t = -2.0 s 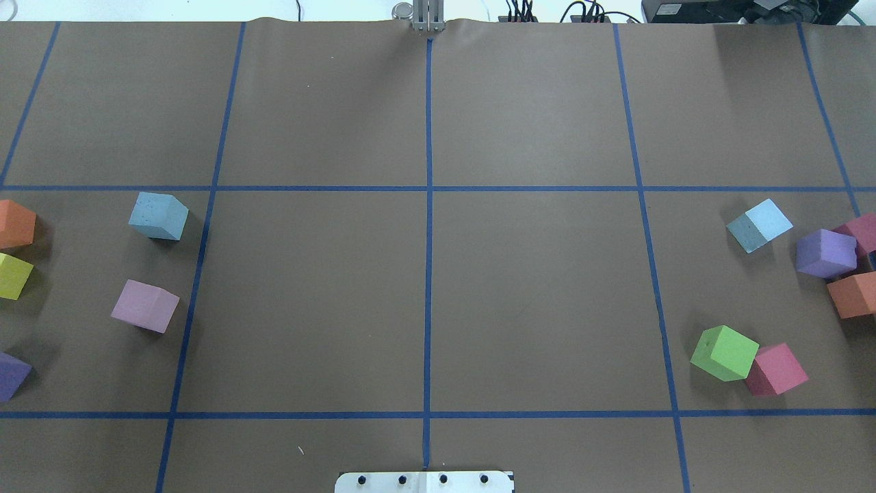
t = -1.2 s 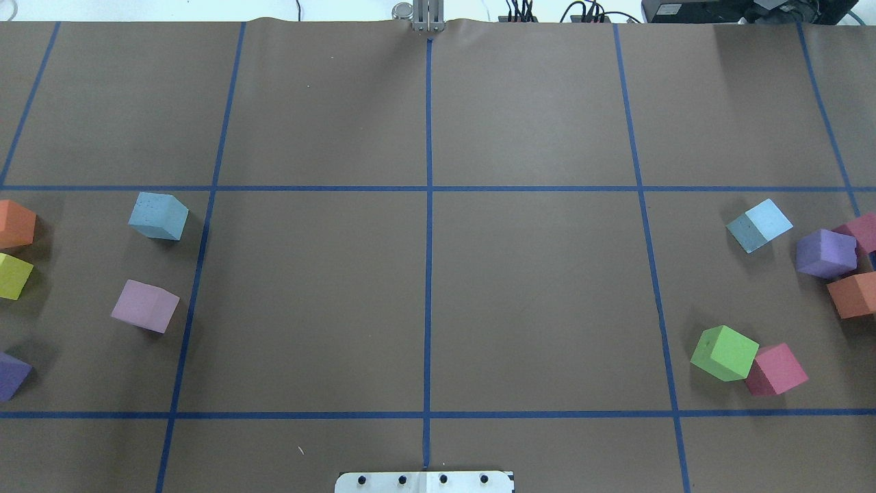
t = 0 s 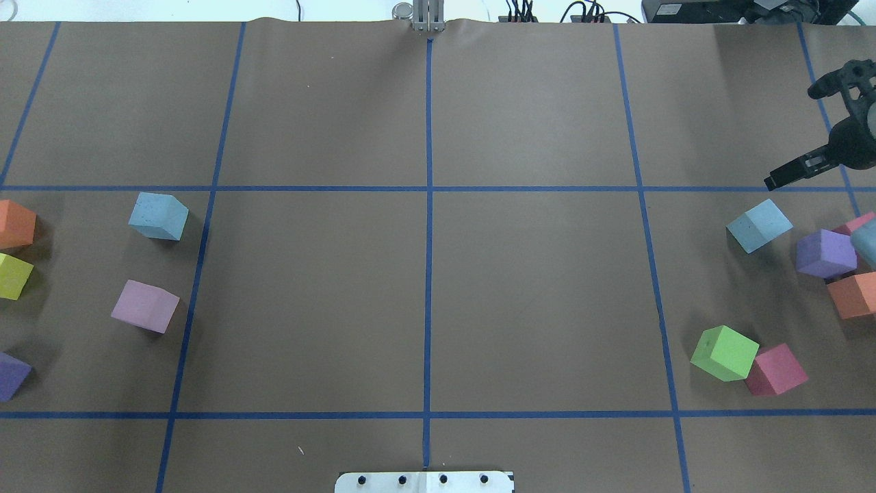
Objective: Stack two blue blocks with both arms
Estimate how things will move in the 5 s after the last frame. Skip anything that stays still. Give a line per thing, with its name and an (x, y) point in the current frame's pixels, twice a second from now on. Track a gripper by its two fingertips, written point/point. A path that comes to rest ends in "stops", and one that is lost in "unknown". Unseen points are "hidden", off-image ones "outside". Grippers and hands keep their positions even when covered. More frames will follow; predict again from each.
light blue block: (760, 226) (760, 226) (760, 226) (756, 224) (718, 194) (576, 186) (450, 231) (426, 260) stops
robot's right gripper: (770, 183)/(814, 166) (741, 210)/(784, 193) (741, 229)/(783, 211) (736, 240)/(768, 225) (698, 209)/(724, 198) (552, 190)/(583, 187) (431, 237)/(463, 241) (410, 274)/(440, 276) (406, 271)/(438, 273) (395, 248)/(446, 252) (456, 139)/(513, 143)

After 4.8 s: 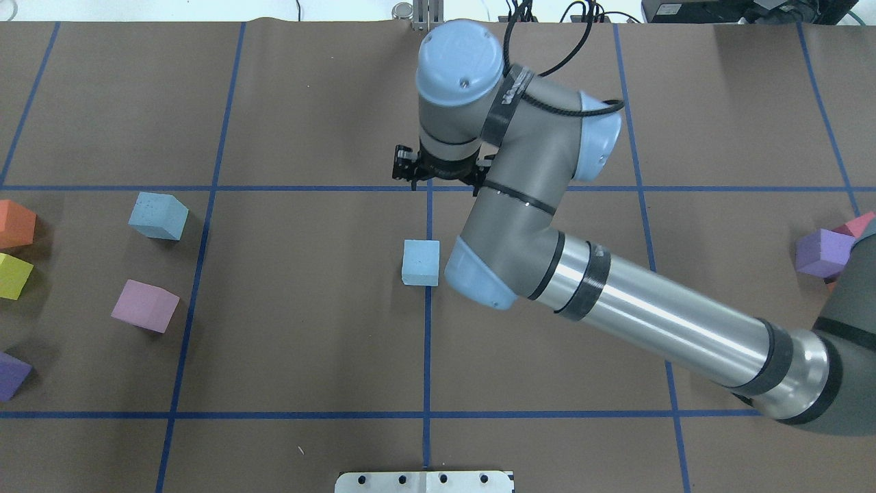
light blue block: (159, 215) (159, 215) (159, 215) (159, 215) (159, 215) (159, 215) (159, 215) (167, 217) (188, 206) (271, 182) (326, 200)
robot's left gripper: outside outside outside outside/(41, 163) (73, 197)/(124, 199) (119, 203)/(169, 203) (140, 208)/(186, 212) (156, 222)/(194, 226) (181, 213)/(209, 216) (259, 184)/(291, 186) (363, 224)/(397, 225)
robot's right gripper: (420, 183)/(475, 188) (566, 75)/(624, 73) (795, 73)/(849, 60) outside outside outside outside outside outside outside outside

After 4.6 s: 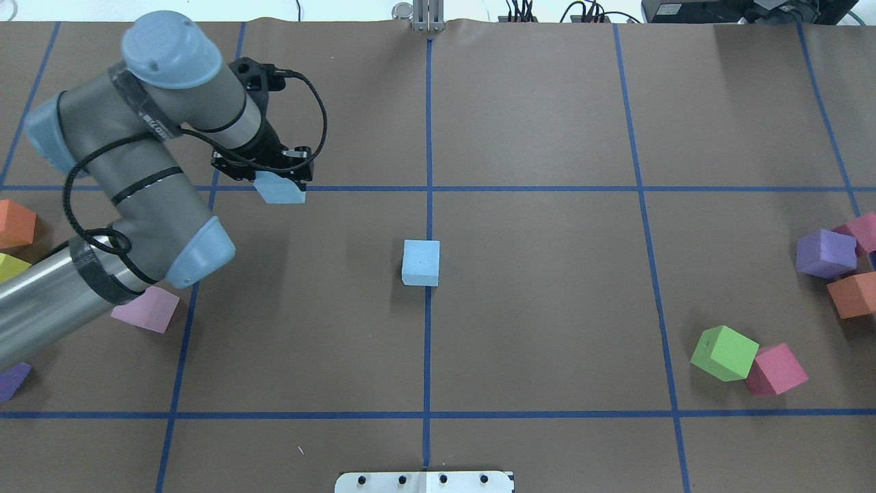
light blue block: (279, 179) (331, 202) (383, 225) (419, 242) stops
robot's left gripper: (271, 187)/(303, 188) (371, 228)/(404, 229) (403, 246)/(436, 249) (403, 248)/(436, 252) (403, 251)/(436, 255) (401, 254)/(444, 259) (391, 230)/(448, 235) (282, 169)/(341, 178) (75, 113)/(129, 137) outside outside

